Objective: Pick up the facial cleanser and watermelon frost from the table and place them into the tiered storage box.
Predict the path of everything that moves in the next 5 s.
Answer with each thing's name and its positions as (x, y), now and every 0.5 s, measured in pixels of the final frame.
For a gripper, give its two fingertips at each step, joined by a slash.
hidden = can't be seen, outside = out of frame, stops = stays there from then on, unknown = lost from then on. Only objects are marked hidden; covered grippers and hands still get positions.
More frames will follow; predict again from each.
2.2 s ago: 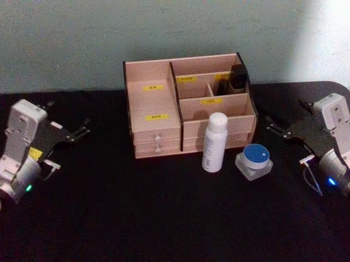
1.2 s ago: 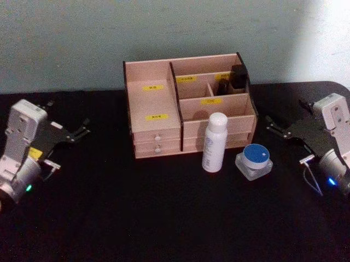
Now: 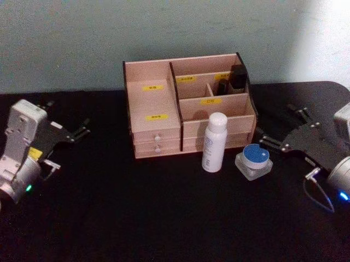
white spray bottle: (215, 143) (215, 143) (215, 143) (215, 143) (215, 143) (215, 143) (215, 143) (215, 143) (215, 143) (216, 143) (221, 134)
robot's right gripper: (259, 129)/(288, 107) (229, 149)/(254, 123) (216, 151)/(240, 127) (212, 149)/(235, 128) (206, 146)/(229, 126) (202, 145)/(226, 126) (201, 145)/(224, 127) (201, 145)/(224, 127) (205, 141)/(219, 130) (205, 141)/(219, 130) (211, 133)/(225, 122)

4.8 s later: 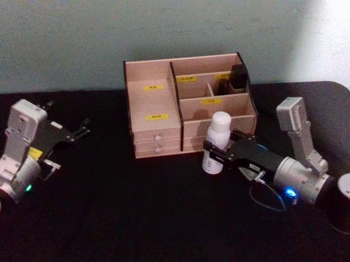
white spray bottle: (217, 143) (224, 114) (222, 84) (213, 67) (209, 59) (205, 63) (201, 69) (199, 74) (199, 76) (198, 79) (197, 82)
robot's right gripper: (207, 141)/(220, 130) (217, 109)/(230, 99) (212, 79)/(227, 71) (204, 61)/(219, 53) (198, 55)/(214, 48) (195, 58)/(211, 51) (191, 65)/(206, 58) (189, 72)/(204, 65) (189, 73)/(204, 66) (186, 75)/(207, 65) (185, 76)/(209, 64)

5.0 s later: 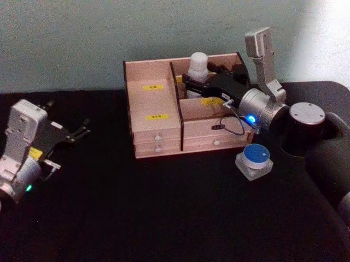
robot's right gripper: (185, 76)/(209, 64) (191, 72)/(216, 58) (233, 99)/(258, 81) (252, 135)/(277, 118) (251, 155)/(275, 140) (248, 160)/(271, 144) (246, 161)/(269, 145) (246, 162)/(269, 146) (246, 163)/(269, 147) (246, 163)/(269, 147) (248, 160)/(265, 149)

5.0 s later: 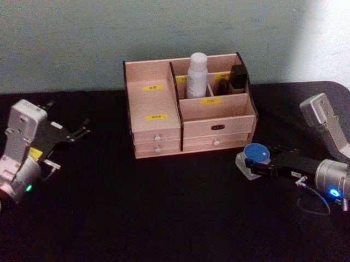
clear jar with blue lid: (254, 162) (254, 162) (247, 161) (226, 151) (202, 130) (182, 115) (165, 104) (156, 99) (154, 96) stops
robot's right gripper: (248, 160)/(265, 149) (248, 160)/(265, 148) (242, 160)/(257, 147) (223, 151)/(236, 135) (199, 130)/(212, 113) (178, 112)/(191, 95) (161, 105)/(173, 88) (151, 99)/(164, 83) (149, 94)/(163, 80) stops

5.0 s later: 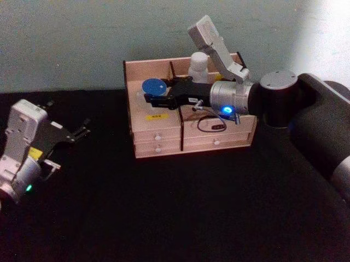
robot's right gripper: (147, 95)/(161, 82) (146, 97)/(163, 81) (145, 98)/(164, 80) (155, 90)/(174, 69) (209, 110)/(228, 87) (273, 96)/(301, 81) (291, 107)/(323, 98) (285, 116)/(316, 107) stops

